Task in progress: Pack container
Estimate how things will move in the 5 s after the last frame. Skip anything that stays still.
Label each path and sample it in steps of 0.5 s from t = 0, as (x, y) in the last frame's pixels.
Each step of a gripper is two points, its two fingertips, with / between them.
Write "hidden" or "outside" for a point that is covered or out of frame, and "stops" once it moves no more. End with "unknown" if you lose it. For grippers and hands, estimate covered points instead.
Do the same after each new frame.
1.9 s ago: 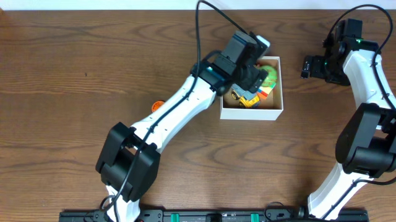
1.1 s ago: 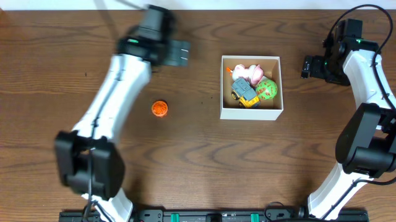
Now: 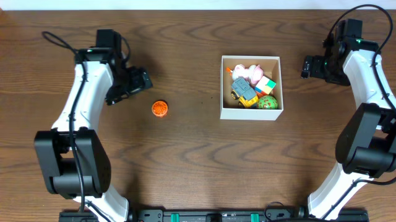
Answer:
round orange toy: (160, 109) (160, 109) (160, 109) (160, 109) (160, 109) (160, 109) (160, 110) (161, 99) hidden hidden (237, 102)
robot's left gripper: (124, 98)/(150, 87) (142, 104)/(171, 101) (144, 106)/(171, 102) (146, 107)/(172, 103) (146, 112)/(173, 109) (149, 112)/(170, 109) (152, 112)/(166, 110) (153, 101)/(166, 100) (203, 68)/(217, 69) (244, 74)/(257, 79) (239, 82)/(257, 88)

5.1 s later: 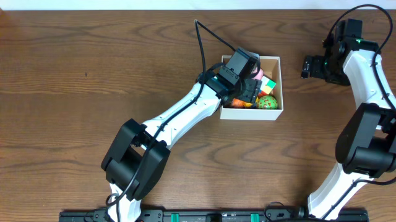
white cardboard box: (251, 88) (237, 88) (212, 88) (212, 88) (212, 88) (213, 88) (224, 90) (236, 92) (237, 92) stops
green patterned ball: (267, 104) (251, 106) (222, 109) (222, 109) (222, 109) (224, 109) (238, 109) (251, 109) (252, 109) (252, 109) (256, 108)
round orange toy: (237, 102) (218, 101) (190, 100) (190, 100) (190, 100) (192, 101) (204, 105) (217, 109) (218, 109) (218, 109) (222, 110)
yellow and grey toy truck: (244, 93) (231, 92) (205, 90) (205, 90) (205, 90) (207, 91) (217, 93) (228, 96) (230, 96) stops
pink and white toy animal: (247, 73) (238, 74) (217, 75) (217, 75) (217, 75) (218, 75) (225, 76) (233, 77) stops
multicoloured puzzle cube: (265, 86) (254, 88) (228, 93) (228, 93) (228, 93) (230, 93) (240, 91) (250, 91) (251, 91) stops
robot's left gripper: (237, 82)/(257, 88) (205, 79)/(232, 86) (150, 44)/(183, 44) (115, 73)/(132, 68) (143, 82)/(147, 81) (167, 93)/(170, 93) (188, 96)/(190, 97) (203, 100)/(205, 100) (204, 105)/(206, 105) (203, 111)/(205, 111) (207, 112)/(209, 112)

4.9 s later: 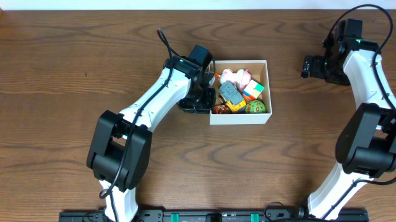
robot's left gripper: (207, 112)/(209, 112) (208, 111)/(210, 112) (197, 107)/(206, 108) (146, 86)/(174, 83) (107, 84)/(140, 77) (115, 112)/(145, 105) (119, 123)/(149, 118) (125, 108)/(156, 116) (122, 107)/(156, 119) (109, 111)/(148, 122) (113, 113)/(150, 124)

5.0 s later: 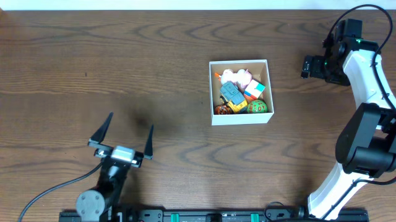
robot's left gripper: (113, 113)/(150, 124) (120, 120)/(152, 129) (110, 124)/(143, 127) (105, 125)/(139, 126) stops
robot's right gripper: (304, 73)/(333, 79) (304, 73)/(333, 79) (304, 73)/(333, 79) (304, 74)/(333, 79) (304, 73)/(333, 79) (304, 73)/(332, 79) (266, 82)/(298, 79) (273, 95)/(306, 92) (286, 117)/(320, 117) (282, 124)/(315, 119) (283, 125)/(318, 120)

